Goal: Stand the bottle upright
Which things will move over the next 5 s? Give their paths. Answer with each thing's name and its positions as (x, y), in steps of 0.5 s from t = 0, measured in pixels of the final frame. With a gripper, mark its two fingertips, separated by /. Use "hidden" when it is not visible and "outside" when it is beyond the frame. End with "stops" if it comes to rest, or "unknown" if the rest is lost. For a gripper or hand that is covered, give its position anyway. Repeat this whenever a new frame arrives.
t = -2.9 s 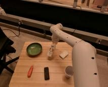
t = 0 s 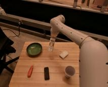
clear plastic bottle with label: (52, 44) (53, 43) (54, 42) (55, 41) (56, 40) (56, 40) (56, 40) (56, 40) (56, 41) (55, 42) (55, 41)
robot's right gripper: (54, 37)/(54, 37) (55, 38)/(54, 37) (55, 38)/(54, 38) (56, 36)/(55, 36) (56, 34)/(56, 34) (56, 34)/(56, 34) (56, 34)/(56, 34) (56, 34)/(56, 34) (56, 34)/(55, 34) (55, 35)/(54, 35) (54, 35)/(53, 35)

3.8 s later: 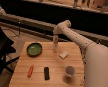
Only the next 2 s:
robot's right gripper: (56, 34)/(56, 34) (55, 35)/(55, 35) (54, 35)/(54, 35) (54, 35)/(53, 35) (56, 33)/(50, 36)

